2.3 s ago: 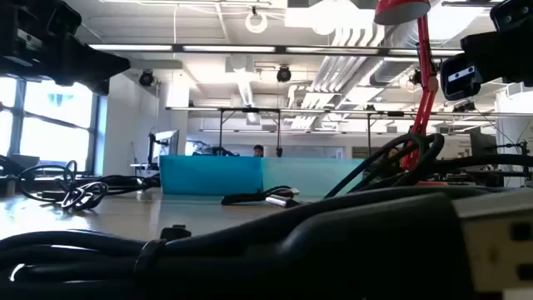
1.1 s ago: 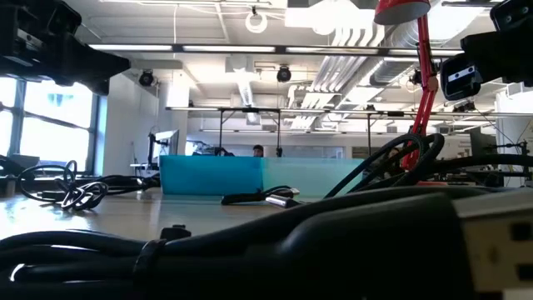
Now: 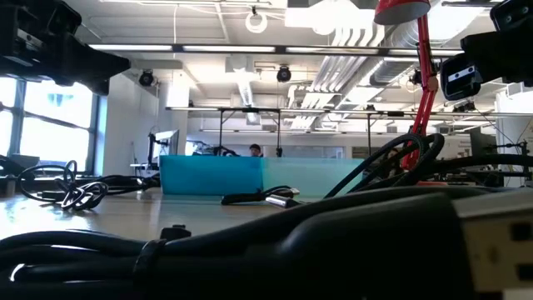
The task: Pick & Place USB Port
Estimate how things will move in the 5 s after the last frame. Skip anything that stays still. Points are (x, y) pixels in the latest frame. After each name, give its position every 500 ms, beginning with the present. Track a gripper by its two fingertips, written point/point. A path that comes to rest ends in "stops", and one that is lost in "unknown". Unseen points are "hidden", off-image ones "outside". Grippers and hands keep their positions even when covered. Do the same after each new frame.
robot's left gripper: (129, 65)/(129, 65) (129, 65)/(129, 65) (131, 66)/(131, 66) (134, 70)/(134, 70) (134, 69)/(134, 69) (134, 70)/(134, 70) (130, 67)/(130, 67) (133, 69)/(129, 66) (139, 52)/(130, 41) (138, 39)/(129, 26) (136, 24)/(128, 11)
robot's right gripper: (465, 44)/(464, 45) (448, 49)/(448, 49) (435, 56)/(434, 57) outside (414, 13)/(414, 13) (423, 80)/(422, 80) (430, 138)/(419, 142) (431, 175)/(420, 175) (429, 183)/(418, 182) (430, 213)/(421, 209) (423, 197)/(422, 197)

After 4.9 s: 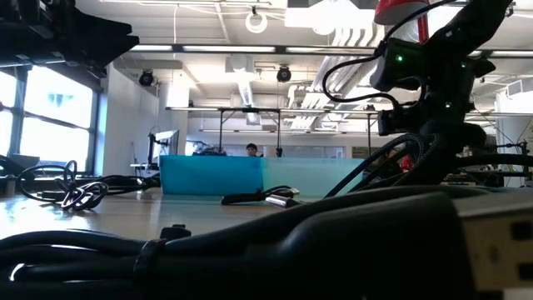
coiled black USB cable: hidden (393, 111) hidden hidden hidden hidden hidden hidden (232, 12) (205, 44) (210, 97)
robot's left gripper: (138, 35)/(132, 25) outside outside outside outside outside outside outside outside (192, 37)/(191, 37) (201, 94)/(200, 94)
robot's right gripper: (420, 200)/(420, 200) (391, 103)/(391, 103) outside outside outside outside outside outside outside outside/(345, 0) outside/(347, 3)

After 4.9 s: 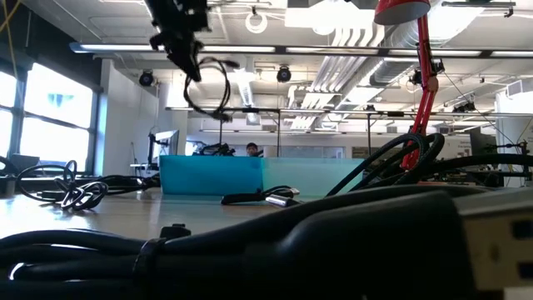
coiled black USB cable: (210, 88) (211, 133) (214, 154) hidden hidden hidden hidden hidden hidden hidden hidden
robot's left gripper: (198, 85)/(197, 85) (204, 129)/(203, 129) (207, 142)/(202, 141) (202, 144)/(196, 143) (200, 92)/(189, 81) (154, 13)/outside outside (160, 20)/(119, 13) (140, 49)/(94, 35) (52, 109)/(0, 92) (63, 133)/(25, 123)
robot's right gripper: outside/(346, 2) outside/(352, 6) outside/(352, 6) outside/(352, 6) outside/(351, 6) outside/(350, 6) outside/(349, 5) outside/(349, 4) outside/(355, 4) stops

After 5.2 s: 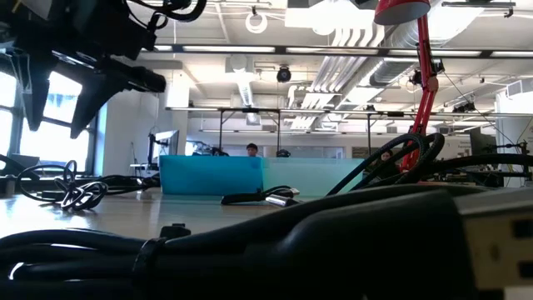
knotted black cable: (64, 187) (64, 187) (64, 187) (62, 187) (68, 169) (87, 119) (161, 18) hidden hidden hidden hidden
robot's left gripper: (79, 135)/(44, 128) (91, 137)/(50, 130) (93, 159)/(53, 157) (101, 193)/(61, 197) (80, 203)/(74, 203) (99, 125)/(95, 124) outside outside outside outside outside
robot's right gripper: outside/(358, 4) outside/(358, 3) outside/(358, 3) outside/(358, 4) outside/(358, 3) outside outside outside outside outside outside

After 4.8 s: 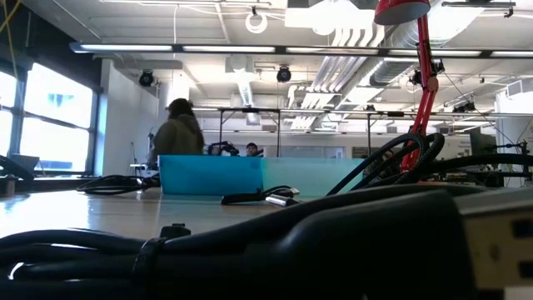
knotted black cable: hidden hidden hidden (317, 49) (310, 90) (298, 133) (286, 160) (283, 165) stops
robot's left gripper: outside outside outside outside outside outside outside (183, 5)/outside (182, 4)/outside (182, 4)/outside (175, 5)/outside
robot's right gripper: outside outside outside outside (294, 75)/(294, 76) (298, 121)/(299, 122) (298, 123)/(305, 126) (294, 91)/(293, 107) (412, 93)/(403, 105) (489, 26)/(473, 47) outside

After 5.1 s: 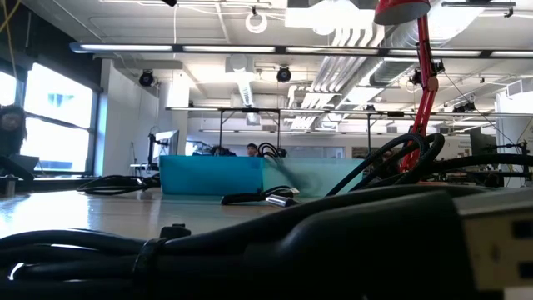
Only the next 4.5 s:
small black USB adapter: hidden hidden hidden hidden hidden hidden (403, 71) (337, 101) (322, 141) hidden
robot's left gripper: (175, 5)/outside (184, 25)/(174, 16) (174, 38)/(161, 28) (154, 47)/(139, 39) (157, 49)/(142, 43) (150, 8)/outside outside outside outside outside
robot's right gripper: outside outside outside outside outside outside (334, 26)/(336, 29) (313, 88)/(315, 90) (312, 131)/(316, 133) (304, 116)/(314, 122)

